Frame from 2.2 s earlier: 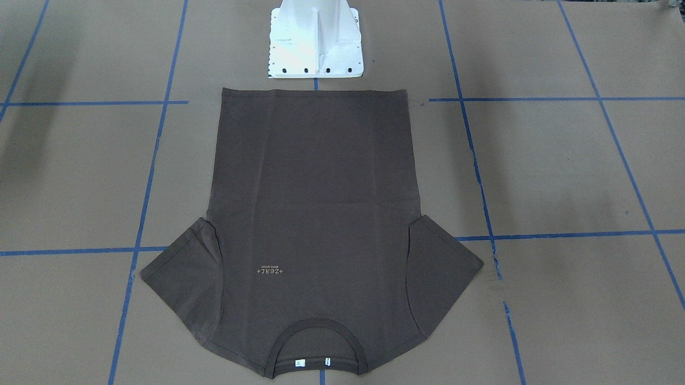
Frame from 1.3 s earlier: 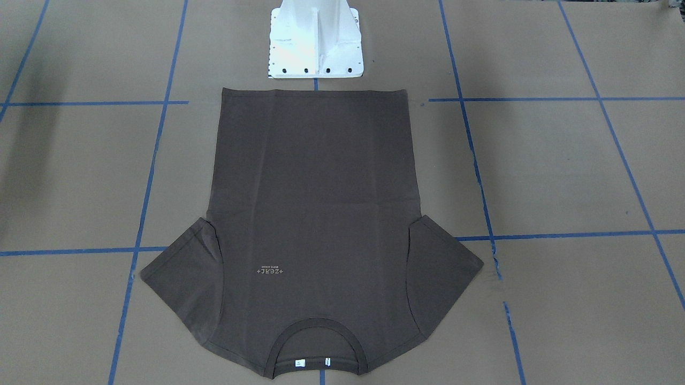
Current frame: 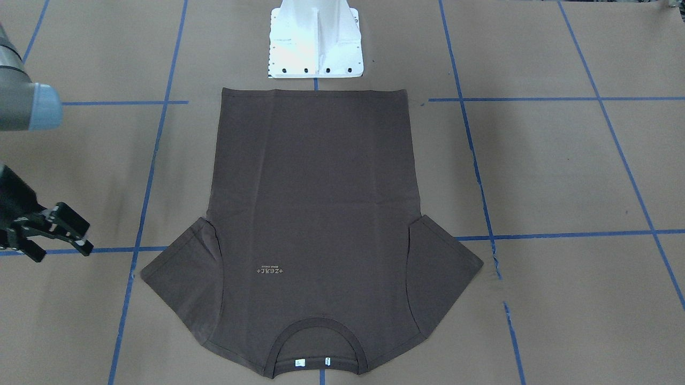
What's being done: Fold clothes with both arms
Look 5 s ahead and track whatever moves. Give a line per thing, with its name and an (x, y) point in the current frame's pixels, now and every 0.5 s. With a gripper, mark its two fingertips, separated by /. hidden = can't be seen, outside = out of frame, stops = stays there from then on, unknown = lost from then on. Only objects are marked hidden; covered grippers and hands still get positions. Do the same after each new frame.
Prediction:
robot's left gripper: outside outside outside outside outside outside outside outside outside outside/(647, 170) (623, 227)/(576, 204)
robot's right gripper: (82, 251)/(37, 257) (151, 275)/(116, 276) (162, 274)/(133, 275) (163, 273)/(137, 274) (160, 275)/(148, 276) (166, 279)/(165, 279) (218, 273)/(217, 273) (247, 270)/(246, 270) (252, 281)/(222, 278) (163, 298)/(110, 303) (4, 289)/outside

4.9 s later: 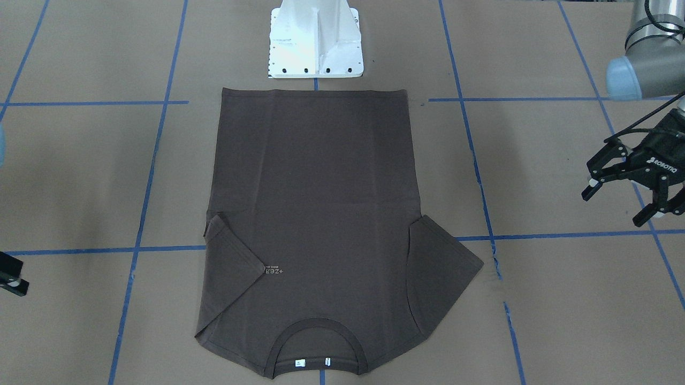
robot's left gripper: (632, 223)/(584, 199) (589, 241)/(547, 225) (562, 259)/(529, 251) (509, 274)/(484, 272) (500, 275)/(477, 275) (491, 271)/(470, 270) (486, 268)/(466, 267) (480, 268)/(470, 267) (465, 266)/(464, 266) (423, 257)/(422, 257) (397, 260)/(396, 260)
robot's right gripper: (27, 291)/outside outside outside outside stops

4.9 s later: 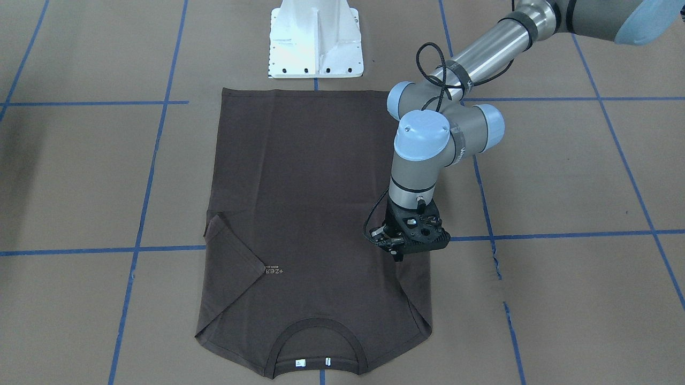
robot's left gripper: (399, 259)/(398, 259) (396, 261)/(391, 261) (412, 233)/(377, 230) (423, 193)/(380, 187) (414, 172)/(373, 163) (403, 137)/(365, 129) (399, 112)/(371, 111) (397, 97)/(381, 99) (406, 96)/(390, 99) stops
robot's right gripper: outside outside outside outside (18, 143)/outside (98, 125)/(68, 126) (174, 111)/(147, 108) (219, 100)/(195, 96) (225, 97)/(199, 94) stops

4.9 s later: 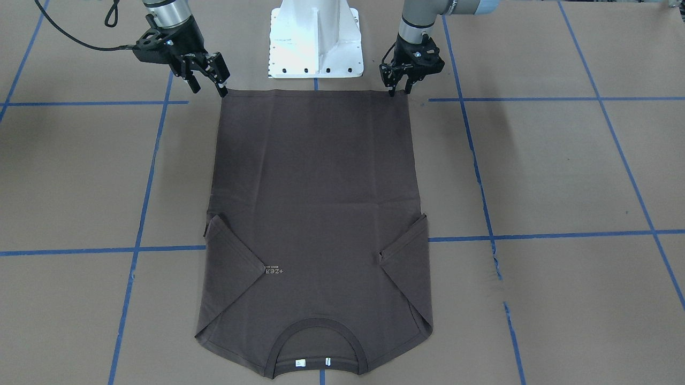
dark brown T-shirt: (315, 231) (315, 231) (315, 231) (315, 231) (315, 231) (315, 231) (315, 231) (315, 231) (315, 218) (316, 187) (318, 155)
robot's left gripper: (406, 94)/(391, 96) (406, 94)/(391, 96) (403, 95)/(394, 96) (396, 93)/(395, 93) (394, 94)/(393, 94) (394, 97)/(394, 97) (395, 98)/(394, 98) (395, 98)/(395, 98) (395, 88)/(395, 88) (408, 26)/(407, 26) (416, 28)/(415, 28)
robot's right gripper: (225, 97)/(200, 94) (225, 97)/(199, 94) (225, 97)/(200, 94) (227, 97)/(202, 94) (236, 98)/(216, 92) (238, 96)/(219, 89) (238, 94)/(221, 88) (231, 93)/(228, 92) (229, 88)/(228, 88) (217, 28)/(217, 27) (209, 24)/(209, 24)

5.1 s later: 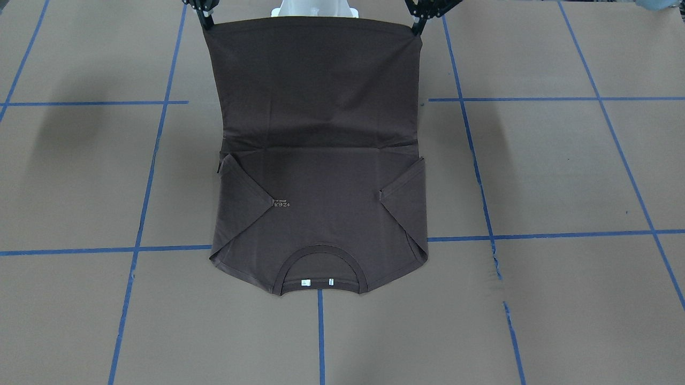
dark brown T-shirt: (318, 152) (320, 184) (322, 208) (322, 211) (321, 215) stops
robot's left gripper: (416, 35)/(415, 35) (433, 106)/(433, 106) (439, 171)/(438, 171) (433, 216)/(432, 216) (433, 240)/(432, 240) (439, 250)/(438, 250) (448, 244)/(427, 242) (470, 198)/(431, 191) (443, 164)/(420, 162) (422, 153)/(408, 153) (416, 153)/(412, 153)
robot's right gripper: (210, 28)/(209, 28) (205, 83)/(204, 83) (212, 152)/(211, 152) (222, 199)/(222, 199) (214, 236)/(213, 236) (205, 246)/(204, 245) (216, 248)/(201, 242) (221, 235)/(181, 225) stops

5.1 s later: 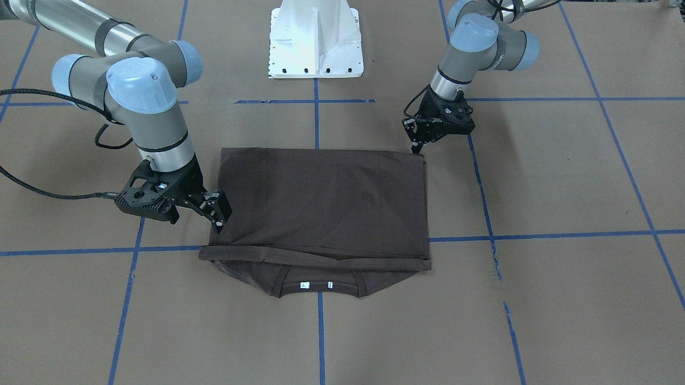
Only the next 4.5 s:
dark brown T-shirt: (321, 218) (321, 218) (321, 218) (321, 218) (321, 218) (321, 218) (334, 225) (352, 239) (367, 262) (382, 284)
robot's left gripper: (415, 153)/(413, 153) (416, 154)/(415, 153) (432, 159)/(411, 157) (424, 169)/(406, 168) (422, 170)/(405, 170) (422, 171)/(412, 171) (432, 181)/(431, 181) (470, 243)/(469, 243) (486, 327)/(484, 328) (499, 339)/(474, 337)

